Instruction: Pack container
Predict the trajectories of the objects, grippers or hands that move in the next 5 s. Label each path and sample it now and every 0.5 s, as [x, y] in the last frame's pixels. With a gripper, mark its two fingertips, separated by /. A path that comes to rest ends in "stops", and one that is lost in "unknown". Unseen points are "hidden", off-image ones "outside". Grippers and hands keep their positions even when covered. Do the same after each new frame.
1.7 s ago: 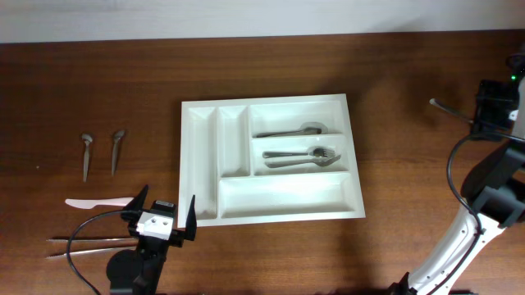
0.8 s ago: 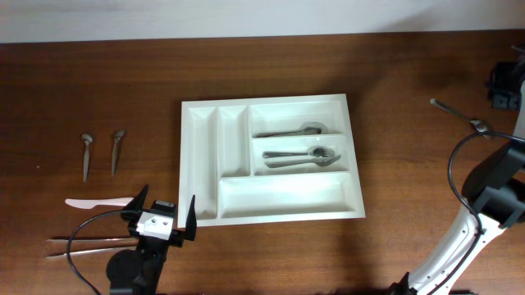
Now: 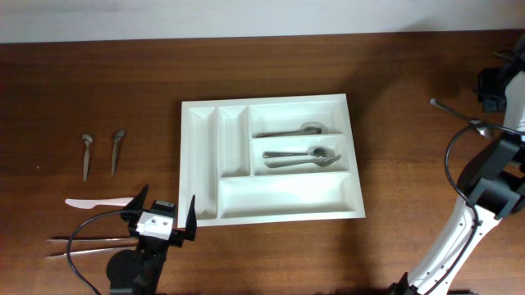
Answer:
large metal spoon: [461, 116] [461, 116] [461, 116] [461, 116] [461, 117] [461, 118] [459, 120] [457, 123] [455, 133] stops
robot's right gripper: [482, 95]/[482, 96] [469, 97]/[469, 97] [469, 96]/[469, 96] [463, 102]/[463, 102] [462, 104]/[463, 104] [461, 106]/[461, 107] [458, 112]/[458, 113] [456, 119]/[456, 120] [452, 131]/[452, 131] [453, 134]/[453, 134] [472, 82]/[489, 115]

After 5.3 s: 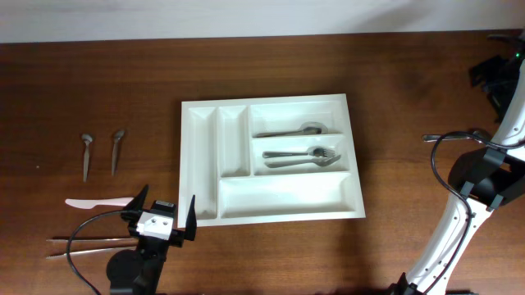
large metal spoon: [455, 137] [455, 137] [455, 137] [455, 137] [455, 137] [455, 137] [455, 137] [455, 137] [456, 139] [459, 145] [466, 136]
robot's right gripper: [475, 87]/[496, 120] [470, 100]/[494, 132] [483, 125]/[494, 162] [475, 112]/[480, 148] [461, 124]/[468, 157] [458, 127]/[465, 159] [455, 132]/[464, 163] [453, 134]/[462, 165] [456, 140]/[462, 158] [459, 144]/[461, 151] [461, 146]/[461, 147]

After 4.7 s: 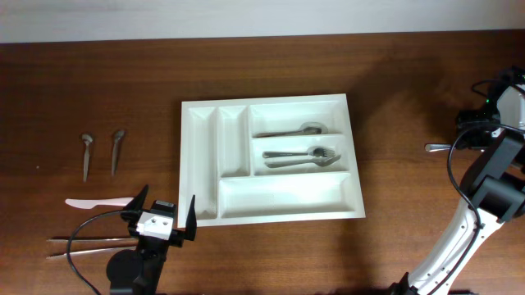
large metal spoon: [459, 147] [472, 126] [446, 123] [432, 126] stops
robot's right gripper: [460, 147]/[460, 147] [468, 135]/[468, 135] [450, 92]/[450, 92] [395, 66]/[407, 94] [454, 87]/[470, 120] [439, 97]/[453, 128] [430, 112]/[444, 142] [441, 118]/[454, 147] [439, 120]/[452, 149] [443, 129]/[446, 137] [442, 133]/[442, 133]

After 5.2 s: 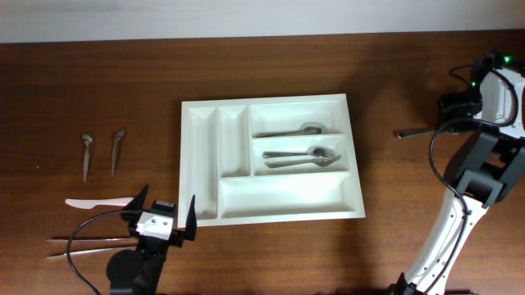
large metal spoon: [430, 129] [396, 98] [336, 91] [302, 107] [300, 117] stops
robot's right gripper: [438, 128]/[438, 128] [413, 87]/[413, 87] [325, 88]/[325, 88] [307, 107]/[307, 107] [305, 110]/[309, 121] [334, 95]/[344, 116] [394, 76]/[424, 100] [439, 100]/[484, 119] [489, 145]/outside [493, 134]/outside [484, 143]/[518, 173]

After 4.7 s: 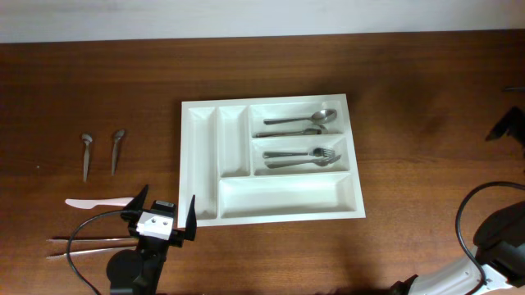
robot's left gripper: [148, 186]/[192, 196] [148, 186]/[192, 196] [148, 187]/[191, 195] [144, 194]/[188, 200] [156, 184]/[197, 188] [147, 180]/[189, 175] [115, 190]/[158, 166] [98, 269]/[98, 220] [83, 255]/[90, 209] [94, 267]/[105, 222] [81, 258]/[88, 214]

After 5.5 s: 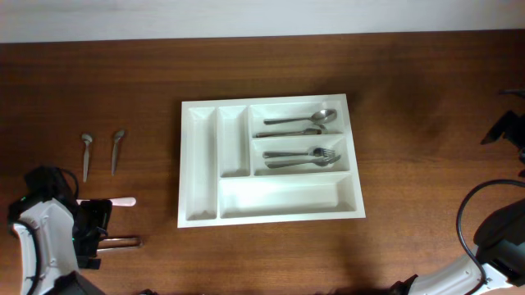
metal tongs: [95, 245] [95, 245] [95, 245] [95, 245] [95, 244] [94, 237] [91, 216] [87, 195] [151, 166] [229, 179] [276, 187]
robot's left gripper: [96, 264]/[106, 222] [99, 263]/[108, 223] [109, 264]/[119, 225] [109, 262]/[119, 223] [111, 256]/[118, 229] [113, 246]/[115, 238] [107, 245]/[109, 236] [86, 199]/[90, 190] [177, 163]/[184, 158] [251, 186]/[260, 186] [255, 188]/[266, 192]

